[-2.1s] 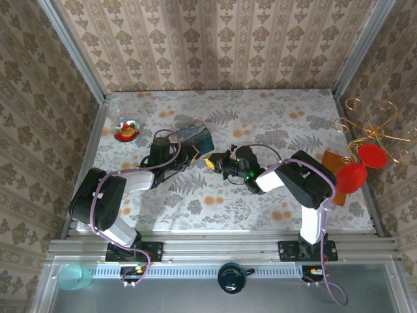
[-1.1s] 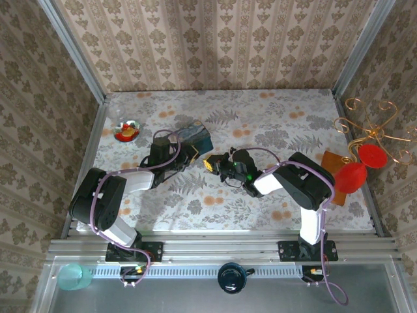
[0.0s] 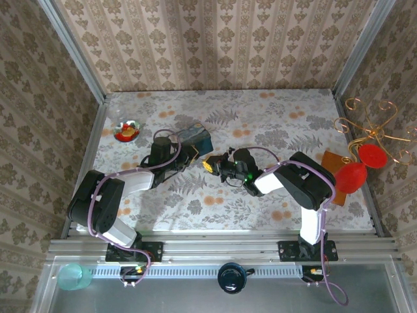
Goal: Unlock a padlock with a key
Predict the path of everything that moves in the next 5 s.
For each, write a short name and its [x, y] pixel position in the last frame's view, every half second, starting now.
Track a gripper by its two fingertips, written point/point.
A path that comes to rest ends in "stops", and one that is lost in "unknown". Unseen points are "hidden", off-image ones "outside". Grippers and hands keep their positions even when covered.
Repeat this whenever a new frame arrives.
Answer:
blue starry-night box: [193, 141] [194, 141] [194, 140] [195, 140] [196, 140] [198, 141] [201, 144] [200, 146] stops
small black padlock: [195, 155] [196, 155] [197, 153] [198, 153] [198, 153] [200, 155] [202, 159] [201, 162] stops
small silver key: [201, 161] [202, 160] [203, 159] [202, 158] [202, 157] [205, 158] [208, 162] [207, 169] [204, 174] [201, 172] [201, 171]
robot's left gripper: [198, 152]/[199, 151] [199, 152]/[200, 150] [200, 152]/[201, 150] [199, 150]/[201, 149] [201, 150]/[202, 149] [203, 152]/[204, 150] [206, 159]/[207, 157] [203, 159]/[204, 158] stops
robot's right gripper: [203, 161]/[203, 162] [204, 160]/[204, 161] [204, 160]/[204, 160] [204, 159]/[204, 159] [203, 157]/[203, 157] [204, 156]/[206, 160] [210, 157]/[214, 159] [207, 166]/[211, 163] [205, 177]/[209, 171] [202, 175]/[205, 171] [203, 175]/[206, 170]

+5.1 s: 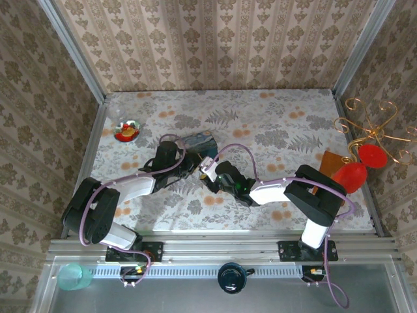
small black padlock: [199, 163] [199, 164] [199, 165] [199, 165] [198, 166] [197, 171] [196, 175] [196, 175] [196, 174] stops
small silver key: [201, 171] [201, 171] [201, 172] [201, 172] [201, 173] [200, 179] stops
robot's left gripper: [202, 161]/[203, 159] [202, 164]/[203, 162] [202, 164]/[203, 162] [202, 163]/[203, 162] [201, 163]/[203, 162] [203, 168]/[204, 167] [196, 170]/[198, 170] [186, 163]/[195, 160] [166, 153]/[177, 149] [175, 152]/[184, 148] [174, 153]/[183, 149]
robot's right gripper: [202, 174]/[206, 169] [202, 170]/[207, 166] [201, 172]/[206, 167] [202, 172]/[205, 168] [202, 171]/[204, 169] [203, 178]/[205, 177] [210, 172]/[216, 171] [209, 175]/[216, 175] [197, 171]/[206, 169] [196, 175]/[204, 172] [195, 177]/[203, 173]

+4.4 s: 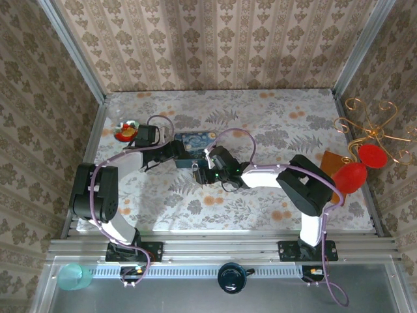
blue starry-night box: [195, 149] [195, 150] [195, 150] [195, 150] [194, 150] [194, 149] [193, 149] [192, 148] [190, 148] [190, 140] [186, 125]
small black padlock: [197, 172] [197, 172] [198, 172] [199, 171] [202, 168] [205, 164] [208, 162] [211, 163] [214, 163] [215, 165] [218, 171]
small silver key: [200, 183] [201, 182] [201, 182] [202, 181] [205, 177] [207, 173] [210, 171] [213, 172] [216, 172] [217, 174] [220, 180]
robot's left gripper: [175, 152]/[184, 148] [174, 153]/[183, 149] [174, 154]/[183, 150] [176, 156]/[185, 152] [182, 162]/[190, 158] [182, 166]/[190, 161] [184, 166]/[192, 162] [185, 166]/[192, 162] [182, 166]/[190, 161] [181, 156]/[189, 152] [174, 138]/[183, 134]
robot's right gripper: [196, 175]/[204, 172] [195, 176]/[203, 173] [196, 175]/[202, 172] [200, 174]/[203, 173] [202, 171]/[204, 171] [206, 164]/[208, 164] [204, 159]/[206, 159] [206, 154]/[208, 155] [212, 163]/[214, 163] [213, 165]/[215, 165] [217, 174]/[219, 174]

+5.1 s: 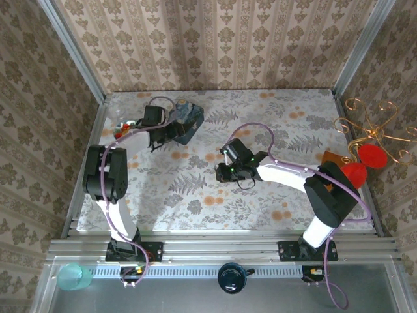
small black padlock: [218, 172] [217, 176] [215, 180] [213, 183] [213, 189] [214, 193] stops
small silver key: [220, 181] [218, 185] [217, 188] [215, 191] [215, 197] [216, 201] stops
robot's left gripper: [173, 134]/[182, 130] [162, 124]/[175, 120] [145, 155]/[161, 151] [141, 161]/[157, 157] [140, 164]/[156, 160] [139, 164]/[155, 160] [139, 165]/[155, 160] [135, 165]/[154, 158] [120, 156]/[141, 146] [115, 158]/[139, 153] [127, 154]/[150, 153]
robot's right gripper: [218, 176]/[220, 176] [217, 179]/[220, 179] [219, 185]/[221, 184] [212, 187]/[215, 187] [212, 192]/[215, 192] [213, 198]/[218, 197] [214, 193]/[223, 192] [212, 169]/[224, 164] [232, 151]/[254, 137] [259, 153]/[280, 141] [262, 154]/[283, 144]

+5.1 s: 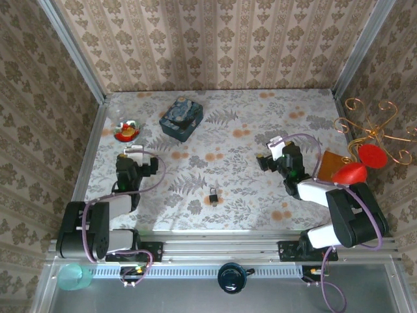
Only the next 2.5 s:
robot's left gripper: [129, 153]/[152, 153] [129, 150]/[151, 150] [123, 146]/[146, 144] stops
robot's right gripper: [262, 153]/[284, 144] [267, 148]/[288, 141] [270, 146]/[291, 140] [272, 144]/[292, 139] [273, 148]/[295, 145] [275, 147]/[296, 145]

